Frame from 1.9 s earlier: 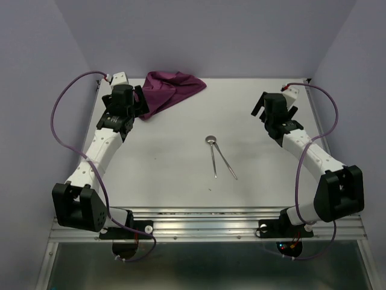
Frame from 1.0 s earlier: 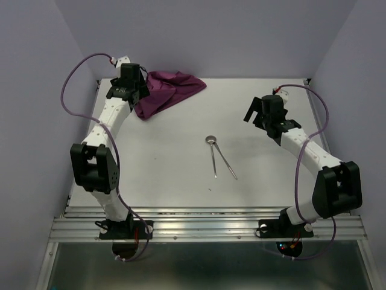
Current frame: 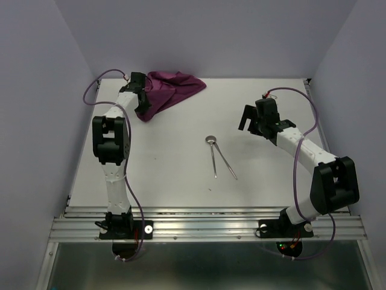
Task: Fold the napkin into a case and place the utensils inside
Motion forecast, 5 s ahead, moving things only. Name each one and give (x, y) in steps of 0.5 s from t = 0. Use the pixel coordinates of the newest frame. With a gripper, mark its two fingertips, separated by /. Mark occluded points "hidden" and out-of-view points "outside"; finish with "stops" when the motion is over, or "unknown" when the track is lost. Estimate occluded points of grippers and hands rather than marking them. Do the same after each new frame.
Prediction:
purple cloth napkin: (168, 92) (170, 112) (169, 121) (169, 123) (169, 123) (169, 123) (169, 123) (169, 123) (173, 122) (186, 120) (185, 120)
metal spoon: (212, 155) (212, 155) (212, 155) (212, 155) (216, 154) (237, 146) (269, 135) (276, 133) stops
slim metal fork: (225, 159) (225, 159) (225, 159) (225, 159) (225, 160) (239, 153) (266, 142) (273, 140) stops
robot's left gripper: (144, 111)/(144, 111) (156, 118)/(156, 118) (148, 127)/(166, 123) (146, 127)/(163, 123) (146, 127)/(163, 123) (146, 126)/(163, 122) (146, 126)/(162, 122) (135, 133)/(153, 127) (156, 141)/(161, 140) (168, 132)/(182, 130) (157, 138)/(169, 133)
robot's right gripper: (241, 125)/(260, 130) (240, 122)/(258, 127) (222, 146)/(237, 145) (210, 153)/(226, 150) (216, 154)/(223, 153) (236, 147)/(238, 147) (269, 134)/(272, 135) (265, 128)/(280, 132) (234, 123)/(251, 125) (233, 127)/(250, 130) (203, 131)/(216, 131)

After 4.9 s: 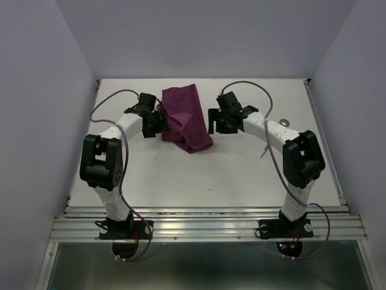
purple cloth napkin: (185, 120) (185, 120) (185, 120) (185, 120) (185, 120) (185, 120) (184, 119) (182, 100) (181, 78) (187, 79) (192, 108)
robot's left gripper: (155, 135)/(169, 131) (163, 138)/(169, 136) (167, 136)/(167, 136) (167, 136)/(167, 136) (167, 136)/(167, 136) (167, 136)/(167, 136) (166, 136)/(166, 136) (149, 86)/(149, 86) (129, 55)/(129, 55) (98, 31)/(98, 31) (111, 56)/(111, 56)
robot's right gripper: (210, 132)/(224, 132) (179, 132)/(190, 129) (176, 133)/(185, 130) (177, 135)/(183, 133) (178, 134)/(183, 132) (180, 129)/(180, 128) (186, 124)/(186, 124) (229, 70)/(229, 70) (245, 54)/(245, 54) (306, 28)/(306, 28) (280, 45)/(280, 45)

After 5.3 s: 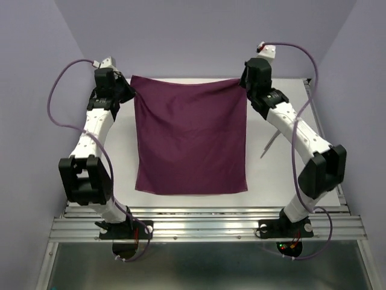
purple cloth napkin: (191, 137) (190, 133) (190, 131) (189, 130) (189, 130) (189, 130) (189, 130) (189, 130) (189, 130) (189, 130) (188, 117)
robot's left gripper: (134, 90)/(134, 90) (143, 101)/(143, 101) (133, 104)/(147, 96) (124, 136)/(136, 129) (134, 169)/(144, 163) (139, 168)/(142, 165) (141, 164)/(141, 164) (141, 161)/(141, 161) (142, 161)/(142, 161) (142, 159)/(142, 159) (143, 146)/(143, 146)
robot's right gripper: (248, 72)/(248, 72) (235, 87)/(235, 87) (227, 87)/(243, 90) (231, 112)/(246, 117) (230, 124)/(245, 128) (230, 125)/(246, 129) (237, 146)/(250, 150) (236, 160)/(247, 163) (234, 161)/(242, 165) (236, 159)/(243, 163) (240, 144)/(240, 144)

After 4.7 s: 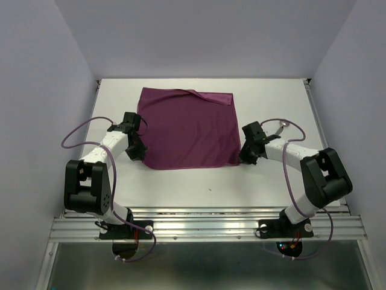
purple cloth napkin: (188, 129) (188, 108) (186, 80) (190, 107) (194, 135) (199, 138) (200, 132) (201, 135) (202, 139) (202, 140) (202, 142)
robot's left gripper: (142, 158)/(142, 158) (140, 113)/(140, 113) (115, 53)/(115, 53) (102, 58)/(102, 58) (127, 80)/(127, 80) (147, 104)/(147, 104) (148, 94)/(148, 94) (148, 111)/(148, 111) (155, 140)/(155, 140) (155, 138)/(155, 138) (156, 151)/(156, 151)
robot's right gripper: (240, 161)/(240, 161) (244, 109)/(244, 109) (270, 57)/(270, 57) (314, 52)/(314, 52) (282, 69)/(282, 69) (253, 85)/(253, 85) (245, 80)/(245, 80) (248, 100)/(248, 100) (251, 127)/(251, 127) (253, 124)/(253, 124) (258, 134)/(258, 134)

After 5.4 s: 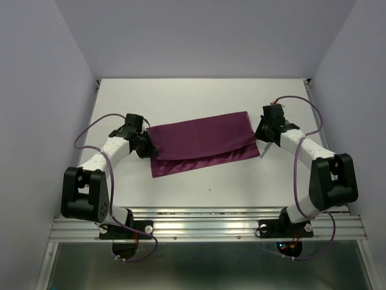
robot's left gripper: (157, 154)/(157, 154) (158, 161)/(158, 161) (159, 165)/(159, 165) (157, 157)/(157, 157) (156, 166)/(156, 166) (156, 165)/(156, 165) (155, 163)/(155, 163) (150, 172)/(162, 167) (148, 153)/(159, 147) (152, 152)/(160, 147) (156, 133)/(164, 129)
robot's right gripper: (258, 136)/(258, 136) (259, 140)/(259, 140) (259, 145)/(259, 145) (259, 144)/(259, 144) (257, 145)/(257, 145) (257, 147)/(257, 147) (257, 145)/(257, 145) (252, 143)/(262, 148) (247, 125)/(254, 128) (240, 136)/(242, 137) (244, 145)/(246, 146)

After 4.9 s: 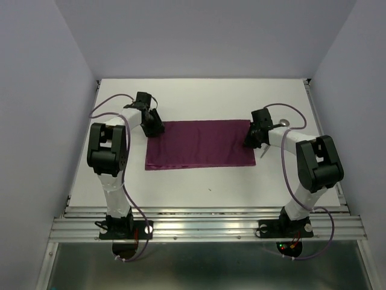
robot's left gripper: (156, 135)/(164, 131) (143, 142)/(152, 138) (144, 162)/(150, 159) (146, 161)/(148, 160) (147, 157)/(148, 157) (146, 158)/(149, 156) (147, 157)/(148, 156) (147, 154)/(147, 154) stops
robot's right gripper: (244, 144)/(245, 145) (245, 134)/(247, 135) (244, 135)/(246, 136) (244, 136)/(246, 137) (246, 138)/(248, 139) (248, 142)/(250, 143) (248, 142)/(250, 143) (249, 148)/(253, 150) (249, 162)/(253, 164) (248, 164)/(251, 166) (248, 167)/(251, 168)

